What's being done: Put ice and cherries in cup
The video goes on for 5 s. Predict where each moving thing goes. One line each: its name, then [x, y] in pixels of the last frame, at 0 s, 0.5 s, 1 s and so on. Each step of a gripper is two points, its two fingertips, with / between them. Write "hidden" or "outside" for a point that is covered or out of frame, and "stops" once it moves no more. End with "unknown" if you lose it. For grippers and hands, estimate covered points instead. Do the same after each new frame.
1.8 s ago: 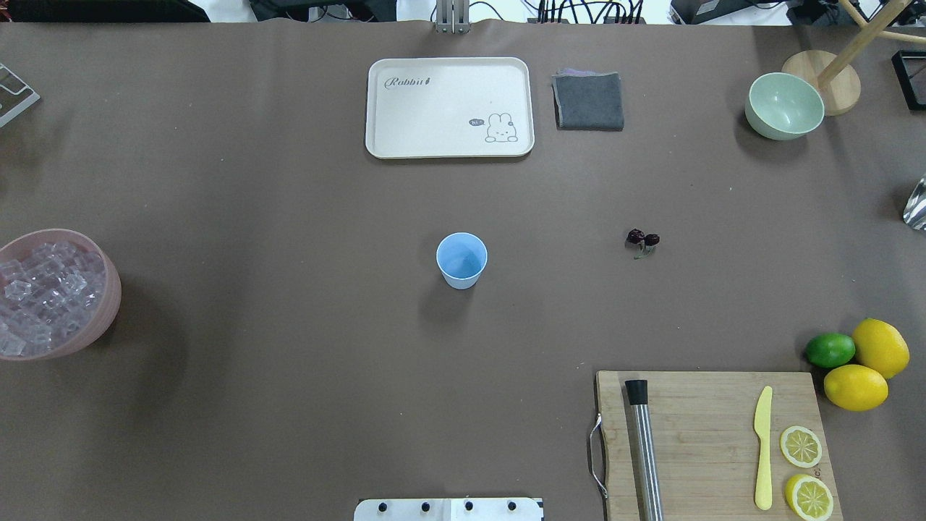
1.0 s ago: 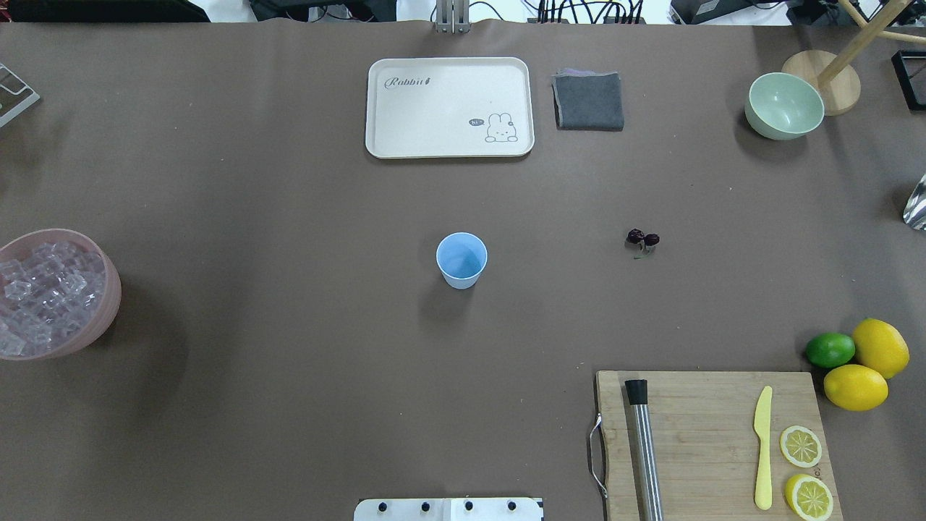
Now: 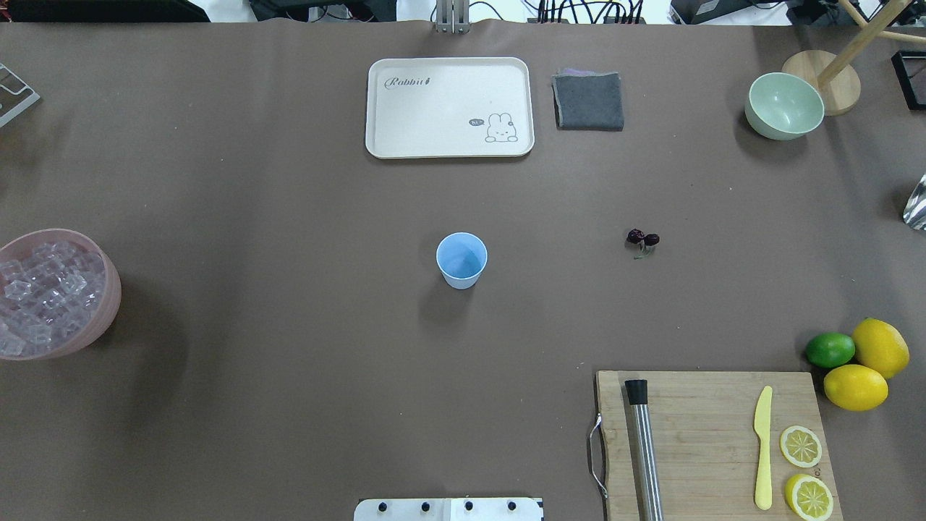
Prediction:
robot's left gripper: outside outside outside outside outside outside outside outside outside outside outside/[41, 263]

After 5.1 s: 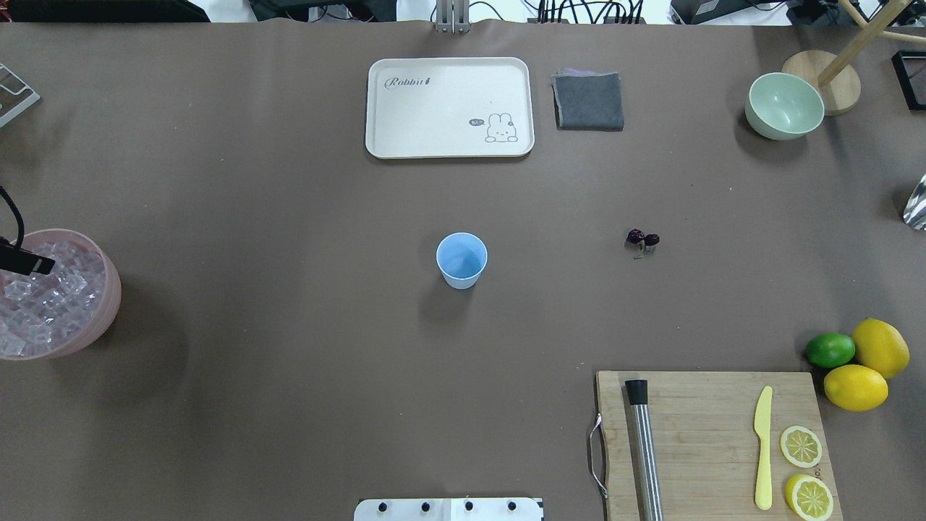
clear ice cube: [88, 288] [88, 288] [88, 288] [88, 288] [88, 288] [88, 288] [82, 283] [71, 275] [60, 266] [100, 240] [191, 195]
robot's left gripper: [2, 245]/[49, 267] [30, 250]/[75, 272] [39, 253]/[83, 274] [40, 254]/[83, 275] [49, 264]/[92, 285] [55, 268]/[94, 288] [69, 275]/[88, 285] [72, 279]/[83, 285] [68, 278]/[78, 284] [29, 225]/[41, 231] [95, 153]/[108, 157]

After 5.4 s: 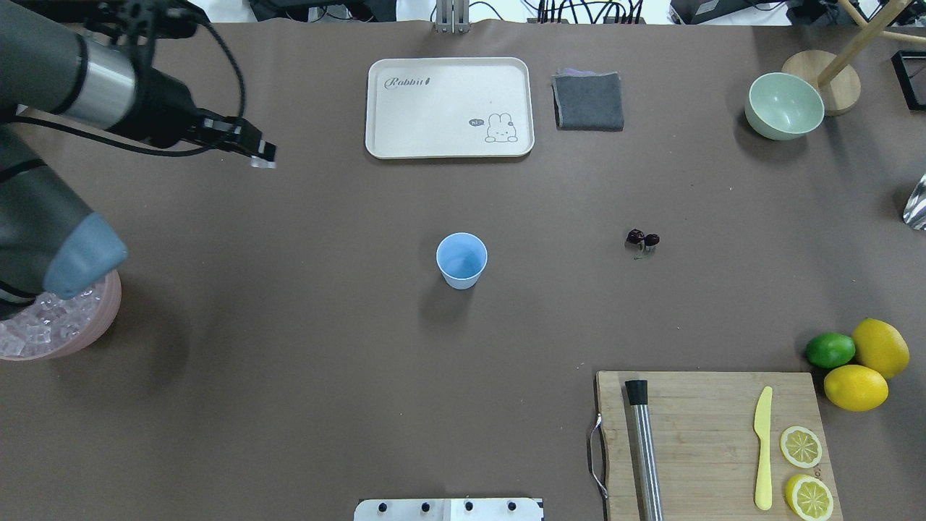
clear ice cube: [263, 159] [370, 198] [474, 236] [467, 260] [462, 271] stops
robot's left gripper: [264, 154]/[276, 156] [422, 214]/[436, 215] [458, 229]/[472, 230] [461, 233]/[476, 235] [396, 219]/[448, 223] [211, 198]/[267, 213] [15, 238]/[74, 261] outside/[24, 270] outside/[32, 256] outside/[57, 243] outside/[54, 255]

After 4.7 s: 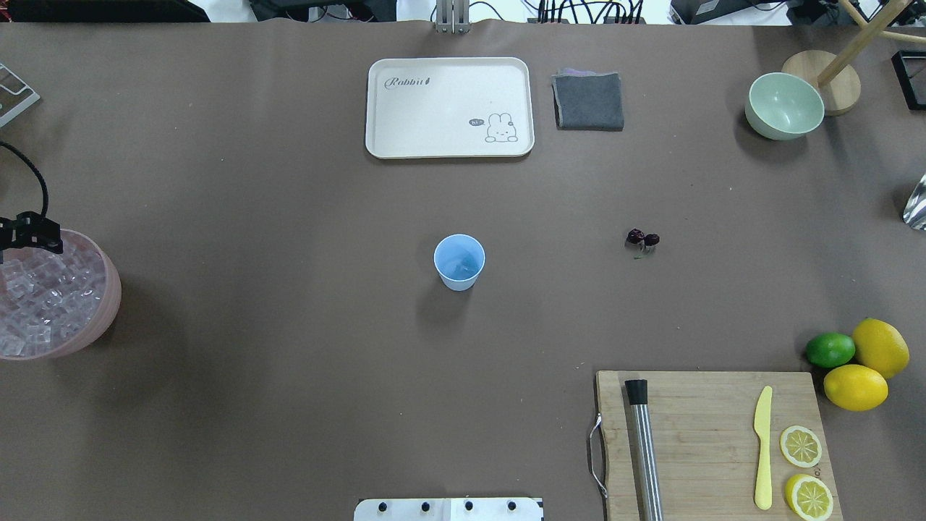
clear ice cube: [20, 289] [20, 289] [20, 289] [20, 289] [20, 289] [21, 289] [22, 288] [21, 285] [16, 254] [59, 196] [251, 145]
robot's left gripper: [1, 257]/[58, 247] outside/[50, 258] outside/[47, 264] outside/[47, 279] outside/[47, 281] outside/[49, 279] [7, 285]/[41, 281] [15, 284]/[34, 281] outside/[13, 253] [39, 183]/[57, 182] [248, 137]/[265, 137]

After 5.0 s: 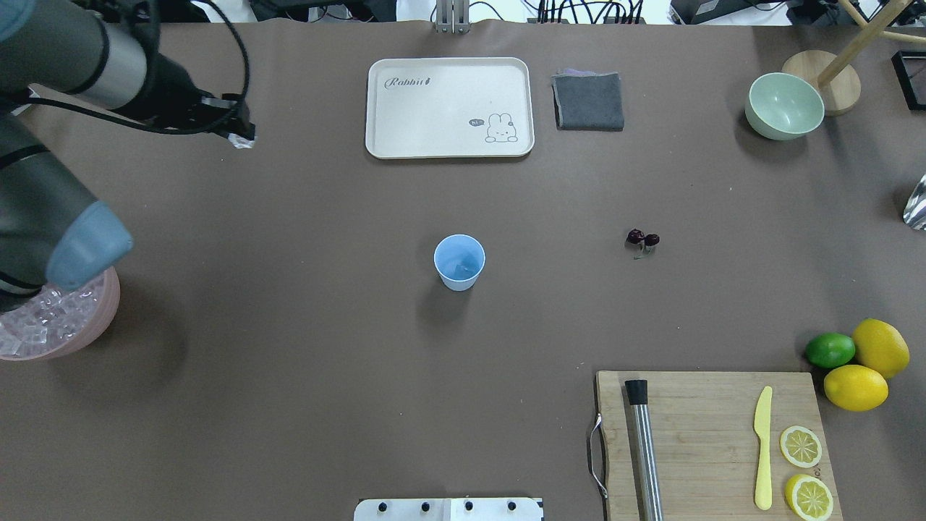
clear ice cube: [240, 140] [395, 209] [460, 253] [457, 262] stops
robot's left gripper: [236, 136]/[252, 137] [389, 206]/[405, 207] [438, 243]/[454, 244] [447, 239]/[463, 240] [422, 241]/[473, 244] [235, 173]/[299, 187] [23, 181]/[87, 209] outside/[19, 257] outside/[26, 269] [15, 270]/[71, 284] [21, 279]/[77, 294]

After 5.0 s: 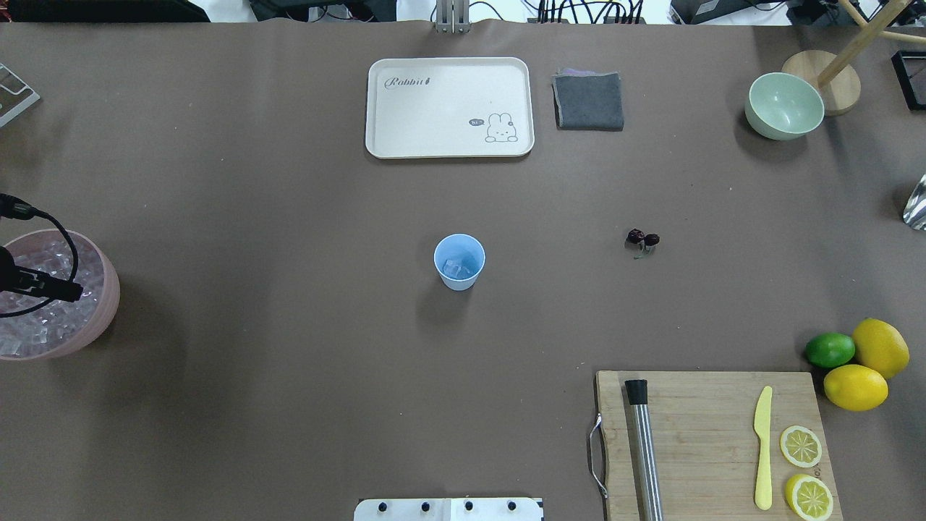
clear ice cube: [52, 307] [52, 307] [52, 307] [52, 307] [51, 308] [48, 304] [42, 295] [131, 278] [251, 258] [371, 239] [446, 241]
robot's left gripper: [21, 279]/[77, 294] [20, 285]/[69, 298] [18, 290]/[60, 302] [23, 292]/[57, 303] [26, 294]/[60, 305] [38, 297]/[57, 303] [32, 288]/[51, 295] [46, 231]/[65, 238] [212, 153]/[231, 157] [370, 206]/[389, 208] [431, 240]/[450, 243]

